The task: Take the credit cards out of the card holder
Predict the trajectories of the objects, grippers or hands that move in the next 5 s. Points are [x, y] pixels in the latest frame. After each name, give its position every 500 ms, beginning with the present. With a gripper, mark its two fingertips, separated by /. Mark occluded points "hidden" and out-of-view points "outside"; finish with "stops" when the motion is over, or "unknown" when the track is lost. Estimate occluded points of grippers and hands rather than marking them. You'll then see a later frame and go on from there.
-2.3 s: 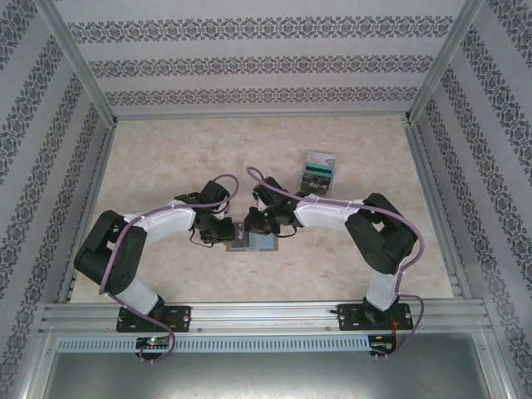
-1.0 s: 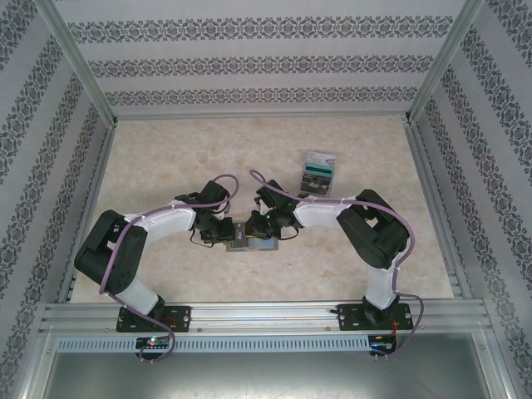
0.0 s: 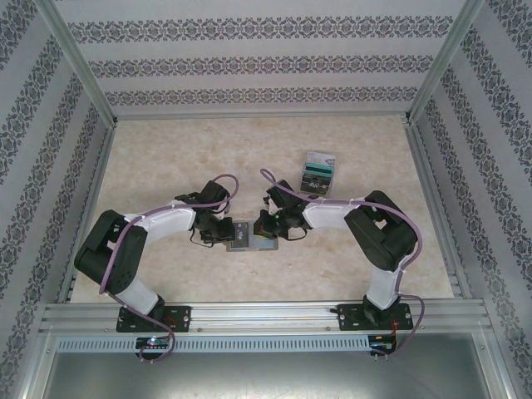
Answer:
black credit card: [240, 235] [240, 235] [241, 235] [245, 235] [251, 235] [251, 234] [248, 234] [262, 231] [281, 208] [299, 187] [312, 182]
robot's left gripper: [218, 233]/[222, 233] [219, 233]/[221, 233] [219, 233]/[221, 233] [219, 233]/[221, 233] [219, 233]/[221, 233] [220, 233]/[220, 233] [220, 233]/[220, 233] [220, 233]/[220, 233] [221, 224]/[223, 224] [201, 197]/[230, 194] [193, 191]/[224, 189]
robot's right gripper: [254, 236]/[254, 236] [245, 234]/[248, 235] [246, 235]/[250, 237] [246, 237]/[247, 237] [256, 237]/[257, 237] [254, 236]/[258, 237] [251, 235]/[251, 235] [266, 231]/[266, 231] [275, 208]/[275, 208] [307, 185]/[307, 185] [315, 174]/[315, 174]

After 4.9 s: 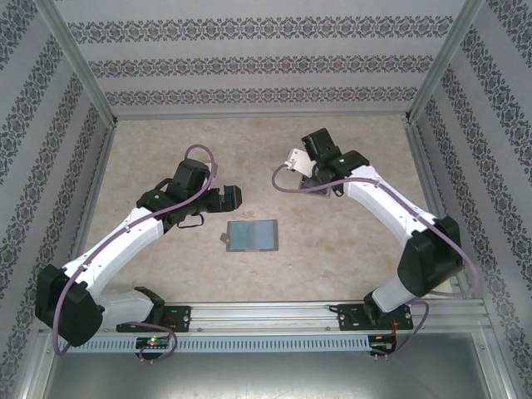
robot's left gripper: [194, 191]/[225, 189] [192, 191]/[223, 189] [189, 191]/[220, 188] [188, 191]/[219, 188] [188, 195]/[218, 192] [189, 206]/[218, 200] [209, 221]/[228, 215] [215, 228]/[232, 223] [219, 229]/[236, 226] [226, 228]/[242, 225] [243, 225]/[259, 224]
robot's right gripper: [315, 173]/[315, 173] [318, 176]/[318, 175] [314, 182]/[315, 182] [319, 173]/[321, 169] [316, 165]/[316, 164] [288, 196]/[288, 196] [279, 231]/[280, 231] [277, 239]/[277, 239] stops

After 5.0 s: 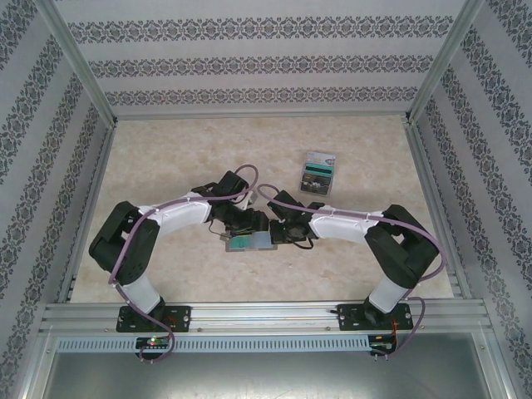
teal credit card: [239, 235] [239, 235] [239, 235] [239, 235] [239, 235] [239, 235] [243, 235] [243, 235] [245, 233] [262, 218] [285, 196]
robot's left gripper: [243, 225]/[259, 224] [247, 222]/[260, 222] [220, 222]/[222, 222] [218, 229]/[220, 228] [218, 230]/[219, 230] [218, 230]/[219, 230] [218, 230]/[219, 230] [219, 230]/[219, 230] [219, 230]/[219, 230] [220, 229]/[220, 229] [222, 222]/[223, 222]
robot's right gripper: [276, 238]/[276, 238] [278, 236]/[279, 236] [253, 230]/[255, 230] [243, 234]/[246, 235] [246, 237]/[248, 238] [245, 238]/[246, 238] [252, 238]/[252, 238] [249, 237]/[252, 238] [248, 235]/[248, 235] [266, 227]/[267, 228] [286, 202]/[286, 202]

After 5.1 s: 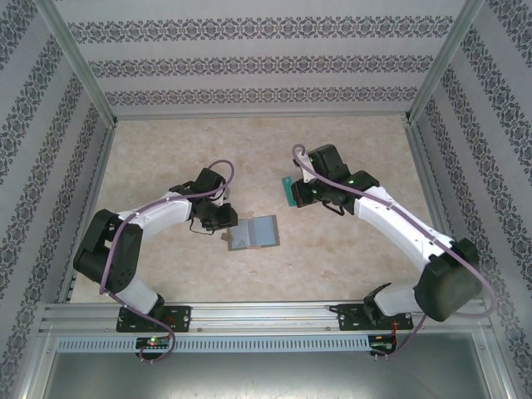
teal credit card: [290, 191] hidden hidden hidden hidden hidden [319, 169] stops
robot's left gripper: [220, 219]/[225, 218] [208, 203]/[236, 201] [207, 202]/[235, 201] [205, 202]/[234, 201] [204, 203]/[232, 201] [203, 203]/[231, 201] [201, 218]/[227, 213] [210, 229]/[231, 224] [218, 223]/[238, 219] [218, 226]/[238, 222] [226, 225]/[245, 221]
robot's right gripper: [293, 193]/[294, 193] [316, 169]/[316, 168] [318, 168]/[318, 168] [318, 172]/[318, 171] [319, 170]/[321, 167] [326, 158]/[328, 156] [287, 190]/[287, 190] [277, 234]/[277, 234] [275, 238]/[275, 238] stops

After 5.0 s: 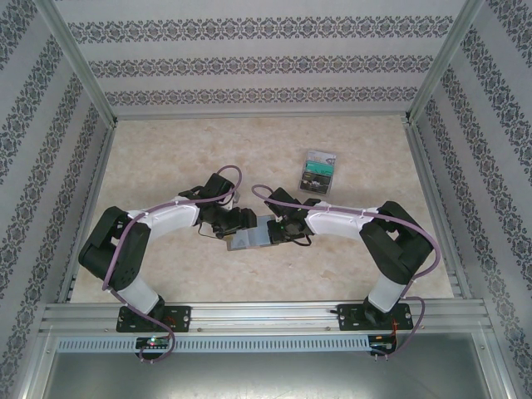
robot's left gripper: [226, 225]/[246, 221] [219, 222]/[239, 218] [218, 226]/[239, 222] [224, 225]/[243, 222] [223, 225]/[249, 221] [224, 220]/[250, 216] [218, 223]/[230, 221] [219, 228]/[225, 228] stops
robot's right gripper: [274, 238]/[275, 238] [274, 238]/[275, 238] [274, 238]/[274, 238] [274, 238]/[274, 238] [274, 238]/[274, 238] [274, 237]/[275, 237] [266, 224]/[267, 224] [245, 230]/[248, 230] [245, 234]/[248, 235] stops

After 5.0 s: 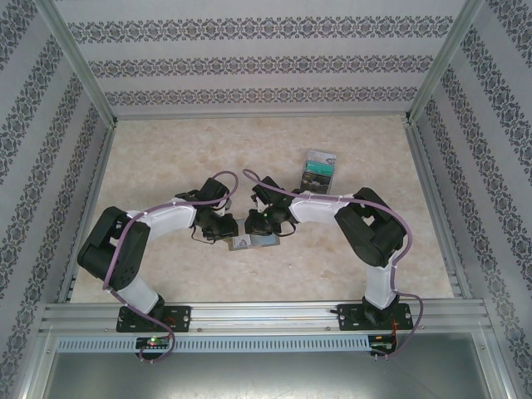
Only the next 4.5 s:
white credit card: [241, 234] [242, 233] [249, 232] [247, 233] [248, 232] [265, 227] hidden hidden [314, 176] [315, 177]
robot's left gripper: [221, 230]/[225, 229] [221, 230]/[225, 229] [221, 230]/[225, 229] [222, 229]/[222, 229] [222, 230]/[222, 230] [222, 230]/[222, 230] [215, 210]/[227, 209] [195, 187]/[224, 182] [192, 187]/[221, 182] [188, 187]/[218, 181]
robot's right gripper: [247, 234]/[250, 234] [246, 234]/[247, 234] [257, 229]/[258, 229] [251, 233]/[255, 234] [250, 234]/[250, 234] [274, 223]/[274, 223] [289, 190]/[289, 190] [315, 169]/[315, 169] [319, 164]/[319, 163] [318, 163]/[318, 163]

